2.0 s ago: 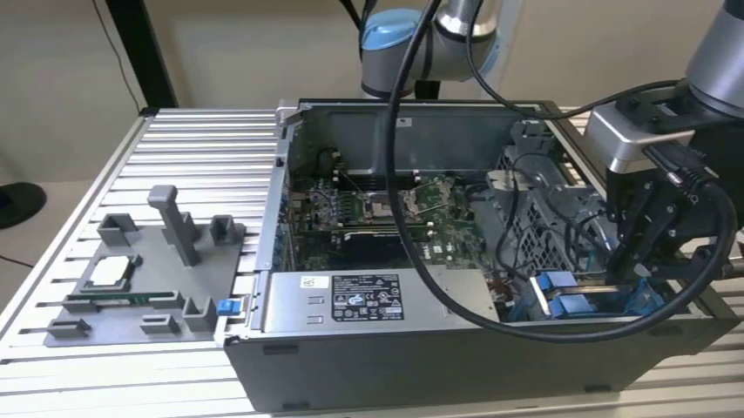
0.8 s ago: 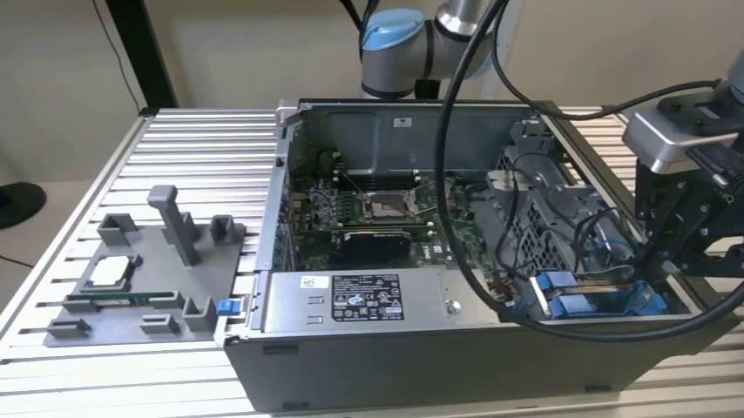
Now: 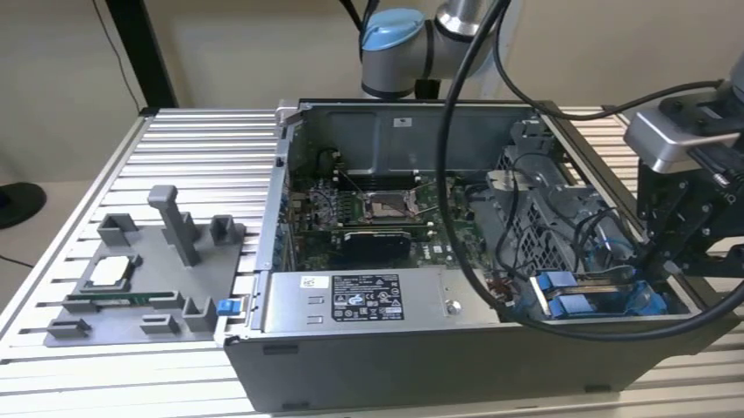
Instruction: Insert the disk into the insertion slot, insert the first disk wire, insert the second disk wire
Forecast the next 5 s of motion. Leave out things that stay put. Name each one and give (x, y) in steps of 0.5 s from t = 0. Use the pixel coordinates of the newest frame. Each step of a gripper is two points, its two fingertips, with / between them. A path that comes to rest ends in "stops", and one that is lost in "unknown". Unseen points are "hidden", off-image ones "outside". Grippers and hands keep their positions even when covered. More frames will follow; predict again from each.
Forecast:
gripper: (649, 270)/(649, 270) (648, 271)/(648, 271) (647, 271)/(647, 271) (644, 269)/(644, 269) (642, 267)/(642, 267) (642, 267)/(642, 267) (642, 267)/(642, 267) (641, 266)/(641, 266) (635, 262)/(635, 262) (628, 263)/(628, 263) (624, 263)/(624, 263)

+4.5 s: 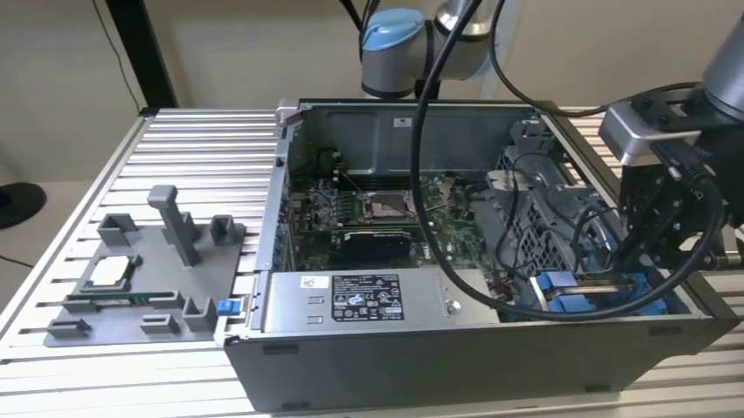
gripper: (628, 263)/(628, 263) (624, 263)/(624, 263) (621, 263)/(621, 263) (620, 264)/(620, 264) (618, 264)/(618, 264) stops

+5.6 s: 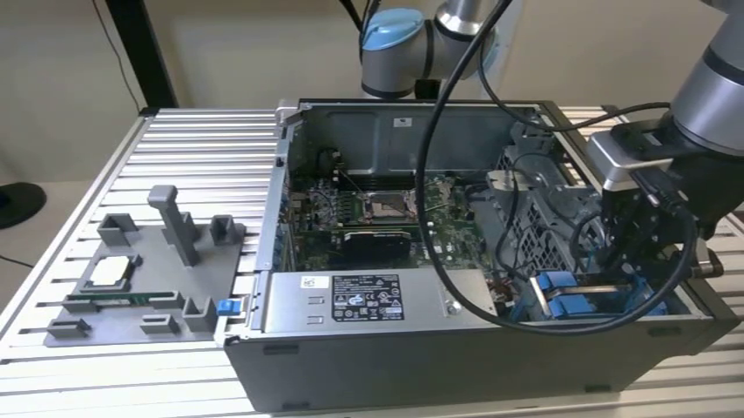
gripper: (610, 272)/(610, 272) (596, 239)/(636, 299) (599, 226)/(647, 296) (605, 217)/(655, 286) (606, 214)/(656, 283) (607, 212)/(658, 281) (607, 212)/(658, 281) (611, 211)/(663, 281) (618, 211)/(670, 280) (618, 207)/(670, 276) (628, 200)/(683, 269)

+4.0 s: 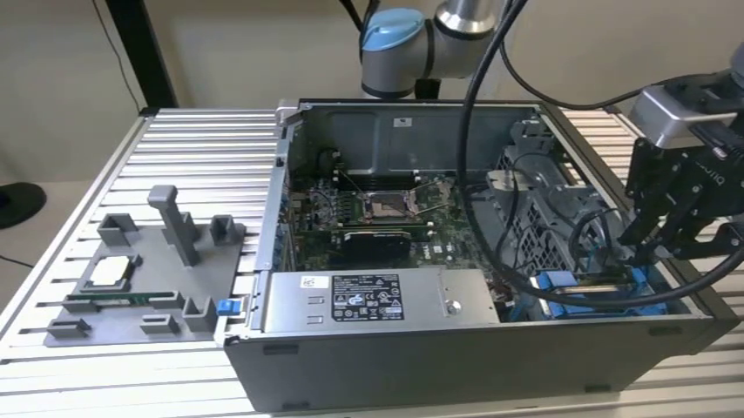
gripper: (618, 211)/(670, 280) (618, 207)/(670, 276) (628, 200)/(683, 269) (639, 200)/(696, 269) (634, 203)/(689, 271) (630, 203)/(683, 269) (630, 204)/(684, 270) (649, 244)/(649, 244) (649, 246)/(649, 246) (634, 213)/(681, 271) (631, 208)/(684, 276)

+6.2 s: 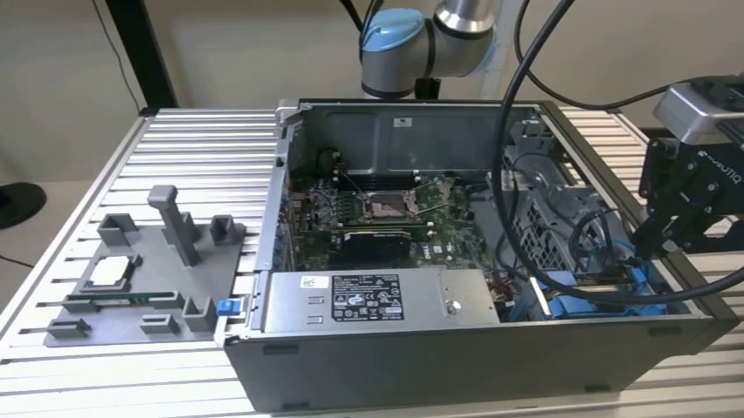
blue disk data cable: (620, 247) (619, 247) (618, 246) (612, 244) (605, 242) (598, 240) (591, 238) (587, 239) (584, 239) stops
gripper: (642, 243)/(648, 251) (644, 248)/(644, 248) (644, 245)/(644, 245) (642, 240)/(642, 240) (631, 234)/(631, 234) (617, 233)/(617, 233) (599, 234)/(599, 234) (587, 234)/(587, 234) stops

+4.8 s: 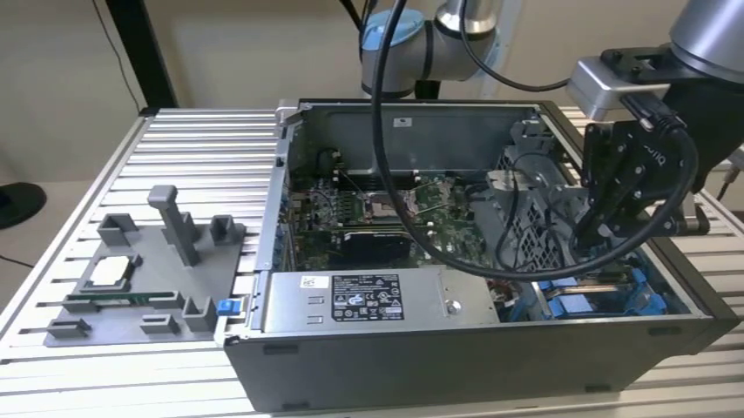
gripper: (586, 237)/(586, 237) (587, 241)/(587, 241) (589, 243)/(589, 243) (589, 243)/(589, 243) (589, 245)/(589, 245) (588, 245)/(588, 245) (588, 245)/(588, 245) (587, 247)/(587, 247) (587, 251)/(587, 251) (595, 254)/(595, 254) (596, 257)/(596, 257)

